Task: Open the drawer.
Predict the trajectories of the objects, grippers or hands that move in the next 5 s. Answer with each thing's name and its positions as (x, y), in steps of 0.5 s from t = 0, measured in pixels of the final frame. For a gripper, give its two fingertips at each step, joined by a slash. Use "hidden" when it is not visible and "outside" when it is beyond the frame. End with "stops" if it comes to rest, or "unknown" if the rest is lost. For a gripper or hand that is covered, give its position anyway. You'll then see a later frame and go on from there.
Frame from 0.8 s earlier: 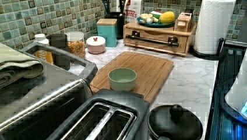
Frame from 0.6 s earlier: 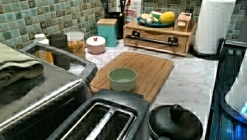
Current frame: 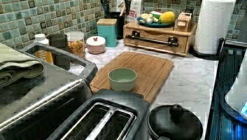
wooden drawer with black handle: (159, 36) (159, 36) (159, 36) (159, 36) (159, 36) (159, 36) (159, 36) (159, 36) (159, 36) (156, 39) (150, 45)
black robot gripper: (108, 14)/(127, 14) (121, 21)/(133, 18) (133, 26)/(142, 20) (136, 30)/(144, 24) (139, 35)/(146, 27) (140, 41)/(147, 32) (138, 45)/(146, 37) (139, 53)/(146, 44) (139, 55)/(147, 47) (134, 59)/(143, 52) (125, 65)/(135, 59)

